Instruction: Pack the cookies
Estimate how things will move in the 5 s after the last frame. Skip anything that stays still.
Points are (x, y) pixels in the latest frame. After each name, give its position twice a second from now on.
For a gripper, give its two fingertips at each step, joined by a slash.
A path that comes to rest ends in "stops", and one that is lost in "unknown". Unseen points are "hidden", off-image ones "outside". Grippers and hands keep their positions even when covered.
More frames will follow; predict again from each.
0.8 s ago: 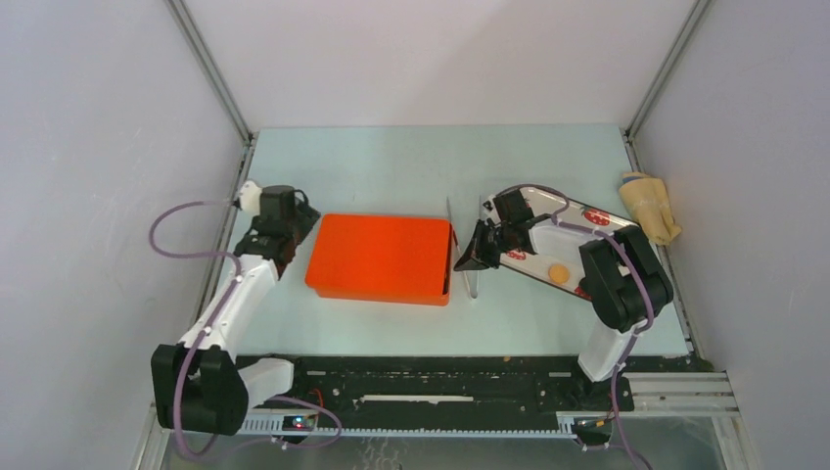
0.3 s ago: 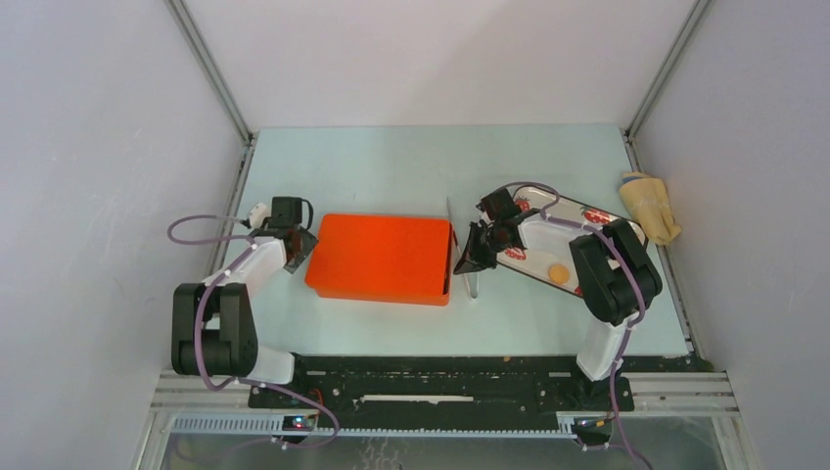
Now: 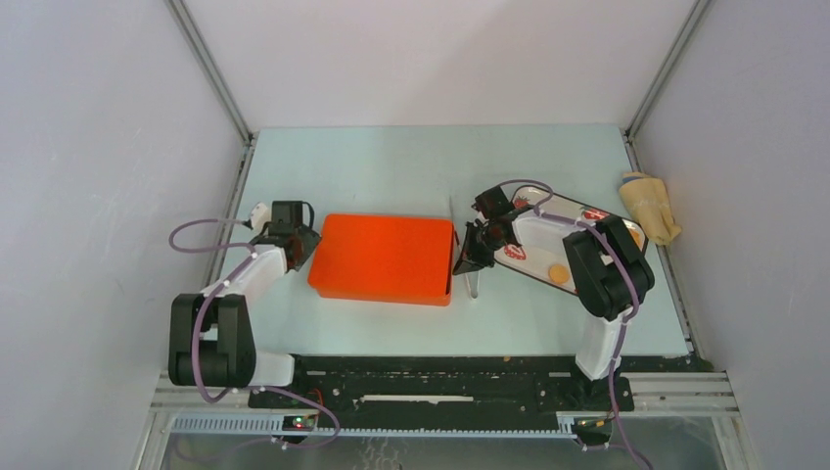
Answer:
orange tin lid: (383, 253) (379, 257) (381, 254) (376, 251) (379, 242) (372, 248) (366, 249) (362, 249) (361, 249) (361, 249) (370, 247)
robot's left gripper: (303, 257)/(315, 241) (308, 256)/(320, 240) (311, 250)/(323, 234) (306, 254)/(318, 237) (312, 250)/(323, 234) (300, 266)/(312, 247) (289, 291)/(306, 267) (290, 295)/(304, 273) (279, 279)/(279, 279) (280, 309)/(280, 309) (302, 283)/(302, 283)
robot's right gripper: (451, 274)/(451, 274) (447, 275)/(447, 275) (445, 275)/(445, 275) (443, 269)/(443, 269) (444, 237)/(444, 237) (437, 242)/(437, 242) (434, 242)/(434, 242) stops

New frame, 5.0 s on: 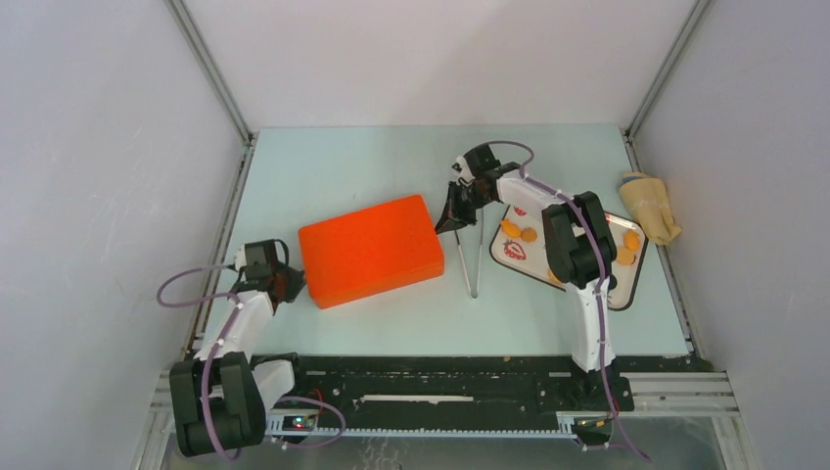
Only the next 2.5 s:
robot's left gripper: (304, 281)/(304, 281) (315, 280)/(315, 280) (324, 280)/(324, 280) (324, 278)/(324, 278) (312, 276)/(312, 276) (277, 252)/(277, 252)
robot's right gripper: (432, 235)/(432, 235) (439, 227)/(439, 227) (424, 191)/(424, 191) (439, 246)/(439, 246) (436, 231)/(436, 231) (438, 201)/(438, 201)

